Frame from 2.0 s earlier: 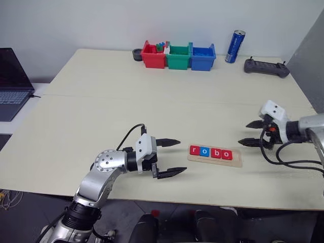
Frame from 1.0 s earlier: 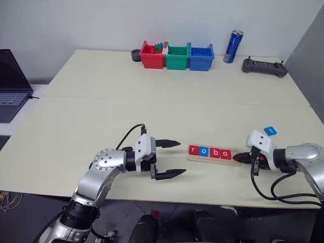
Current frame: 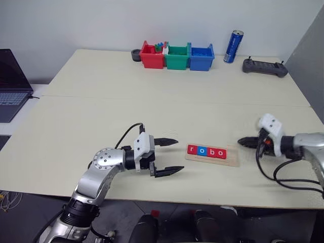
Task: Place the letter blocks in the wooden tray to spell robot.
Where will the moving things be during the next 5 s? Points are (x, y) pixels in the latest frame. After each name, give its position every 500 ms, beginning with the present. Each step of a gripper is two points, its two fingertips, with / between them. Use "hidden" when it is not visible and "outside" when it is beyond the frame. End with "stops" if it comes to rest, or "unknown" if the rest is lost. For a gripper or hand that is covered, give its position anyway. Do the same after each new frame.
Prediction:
blue letter t block: hidden (270, 131) (270, 131) (270, 130) (267, 133) (264, 139) (260, 156) stops
right gripper: (238, 140)/(237, 142) (249, 126)/(248, 128) (265, 125)/(257, 127) (269, 126)/(259, 128) (269, 129)/(258, 132) (267, 136)/(258, 140) (264, 153)/(254, 156) (272, 148)/(255, 147) (250, 143)/(235, 157) (261, 147)/(248, 163) (264, 147)/(252, 162)

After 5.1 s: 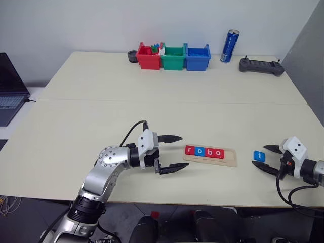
blue letter t block: (260, 156) (254, 155) (247, 155) (239, 154) (230, 154) (230, 155) (230, 155) (230, 155) (228, 155) stops
right gripper: (263, 147)/(252, 161) (256, 150)/(250, 160) (249, 151)/(244, 159) (240, 150)/(237, 159) (232, 149)/(229, 159) (231, 146)/(229, 165) (247, 142)/(242, 157) (241, 152)/(240, 156) (235, 152)/(235, 154) (232, 152)/(232, 154) (232, 151)/(231, 153)

